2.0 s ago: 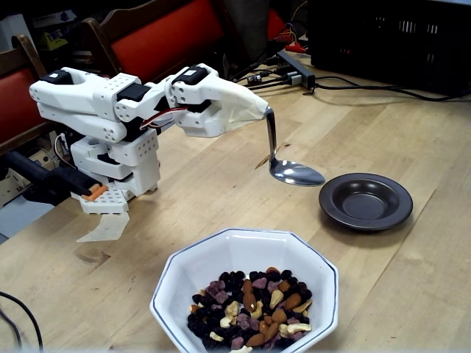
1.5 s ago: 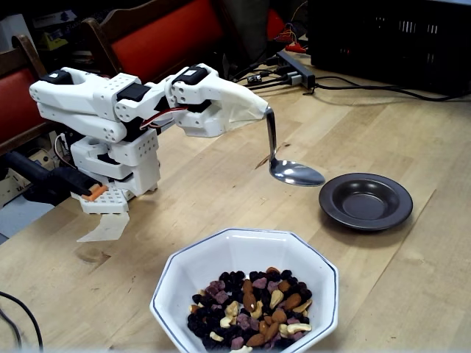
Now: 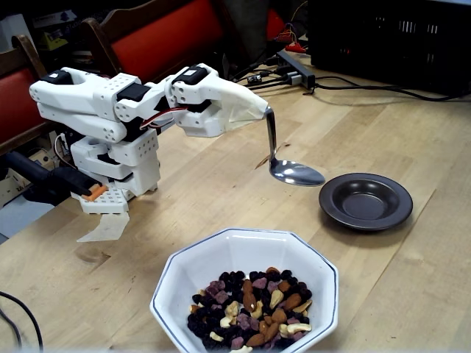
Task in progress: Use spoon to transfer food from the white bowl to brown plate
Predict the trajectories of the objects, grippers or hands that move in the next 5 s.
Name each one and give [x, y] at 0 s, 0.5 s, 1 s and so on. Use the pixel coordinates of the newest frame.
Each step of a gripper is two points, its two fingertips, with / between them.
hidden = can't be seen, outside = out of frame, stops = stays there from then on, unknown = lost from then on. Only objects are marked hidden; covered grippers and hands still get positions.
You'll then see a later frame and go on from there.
bent metal spoon: [287, 162] [287, 162] [287, 149] [286, 136] [286, 124] [288, 174] [271, 206] [248, 230] [246, 224] [247, 216] [248, 208]
white taped robot gripper: [266, 106]/[263, 115] [266, 106]/[263, 115] [264, 93]/[262, 102] [262, 81]/[261, 90] [261, 68]/[259, 78] [274, 117]/[270, 126] [264, 150]/[259, 158] [249, 177]/[244, 184] [245, 169]/[239, 176] [245, 160]/[239, 167] [244, 151]/[239, 158]

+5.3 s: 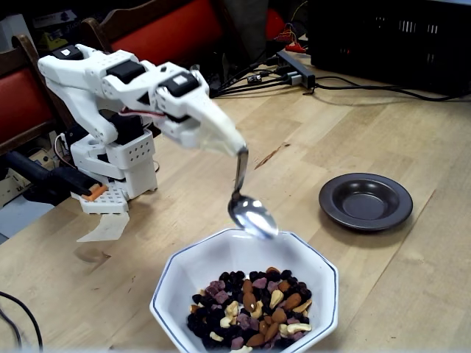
bent metal spoon: [248, 204] [222, 206] [222, 228] [222, 249] [221, 256] [218, 260] [216, 266] [219, 270] [224, 267] [228, 264] [228, 266]
white taped robot gripper: [244, 146]/[238, 153] [219, 140]/[212, 148] [222, 166]/[216, 173] [225, 192]/[219, 199] [225, 201]/[218, 208] [224, 208]/[217, 215] [223, 217]/[217, 223] [225, 220]/[218, 226] [231, 217]/[225, 223] [236, 213]/[230, 220] [236, 216]/[230, 222]

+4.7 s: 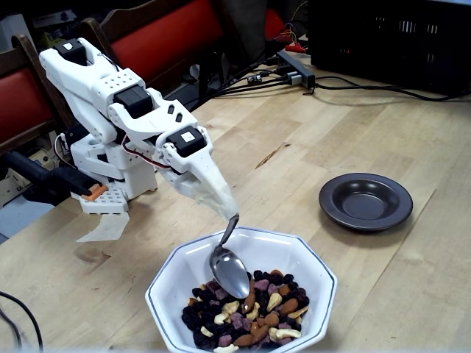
bent metal spoon: [229, 263] [227, 268] [232, 276] [235, 279] [237, 279] [240, 276] [247, 269] [251, 256] [250, 218] [285, 179] [313, 149]
brown almond: [249, 302] [249, 303] [249, 303] [249, 302] [249, 302] [253, 298] [262, 292] [268, 278] [271, 239] [302, 196] [327, 162]
white taped robot gripper: [238, 213]/[231, 219] [235, 218]/[229, 224] [241, 225]/[234, 232] [244, 229]/[237, 236] [246, 229]/[239, 236] [246, 225]/[239, 232] [248, 213]/[241, 221] [247, 196]/[241, 204] [239, 153]/[233, 162] [268, 121]/[263, 131] [291, 96]/[288, 106]

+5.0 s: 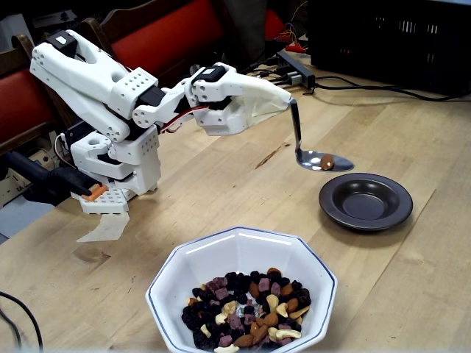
bent metal spoon: [313, 149] [323, 143] [324, 143] [315, 156] [313, 158] [312, 168] [312, 175] [314, 175] [316, 176] [330, 157] [336, 149]
brown almond: [327, 162] [329, 154] [329, 152] [319, 165] [316, 168] [314, 177] [315, 184] [321, 186] [326, 187] [344, 168] [351, 159]
white taped robot gripper: [291, 96]/[288, 106] [302, 96]/[299, 104] [308, 96]/[305, 105] [305, 110]/[302, 118] [304, 113]/[301, 121] [305, 122]/[301, 130] [307, 130]/[303, 138] [311, 130]/[307, 138] [314, 130]/[311, 138] [325, 110]/[322, 118] [330, 100]/[327, 108]

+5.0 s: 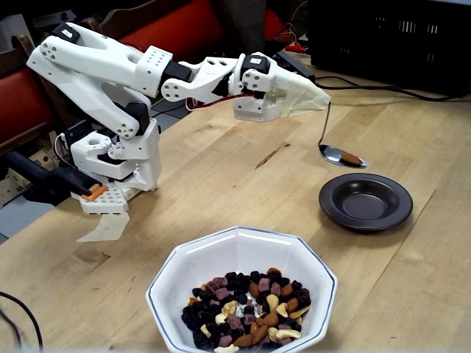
bent metal spoon: [336, 148] [332, 164] [331, 168] [331, 168] [330, 172] [328, 178] [326, 184] [329, 187] [353, 158] stops
brown almond: [351, 158] [346, 176] [344, 180] [344, 180] [344, 184] [343, 190] [342, 197] [349, 199] [378, 172] [381, 172] [382, 174]
white taped robot gripper: [330, 99]/[327, 107] [330, 117]/[326, 125] [330, 121]/[326, 129] [330, 121]/[326, 129] [329, 125]/[326, 133] [329, 132]/[325, 139] [328, 139]/[324, 146] [332, 141]/[328, 148] [351, 110]/[347, 118] stops

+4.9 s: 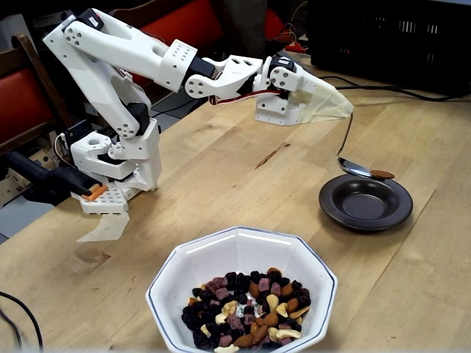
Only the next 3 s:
bent metal spoon: [355, 158] [355, 158] [356, 152] [358, 152] [356, 149] [351, 132] [348, 121]
brown almond: [382, 174] [382, 174] [383, 165] [355, 206] stops
white taped robot gripper: [352, 108]/[350, 115] [352, 108]/[350, 115] [352, 101]/[350, 108] [354, 99]/[351, 106] [352, 99]/[350, 107] [339, 79]/[336, 88] [330, 67]/[327, 76]

